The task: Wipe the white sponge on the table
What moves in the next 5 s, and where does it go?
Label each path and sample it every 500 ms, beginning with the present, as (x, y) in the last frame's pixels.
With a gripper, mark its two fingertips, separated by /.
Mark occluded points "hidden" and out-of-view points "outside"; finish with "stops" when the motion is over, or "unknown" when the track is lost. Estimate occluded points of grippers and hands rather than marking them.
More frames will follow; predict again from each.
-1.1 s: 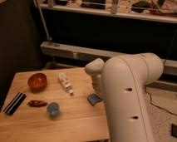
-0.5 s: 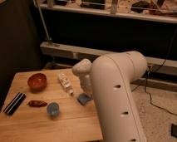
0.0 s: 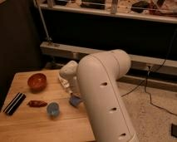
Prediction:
blue-gray sponge: (77, 101) (71, 108) (72, 118) (80, 125) (91, 116) (95, 103) hidden hidden (73, 101) (72, 110) (71, 119)
robot's right gripper: (79, 99)/(82, 98) (73, 105)/(76, 104) (75, 116)/(78, 115) (85, 123)/(88, 122) (97, 116)/(100, 116) (100, 100)/(102, 100) (89, 95)/(91, 95) (79, 95)/(82, 95) (74, 101)/(76, 100) (72, 109)/(75, 108) (74, 116)/(77, 114)

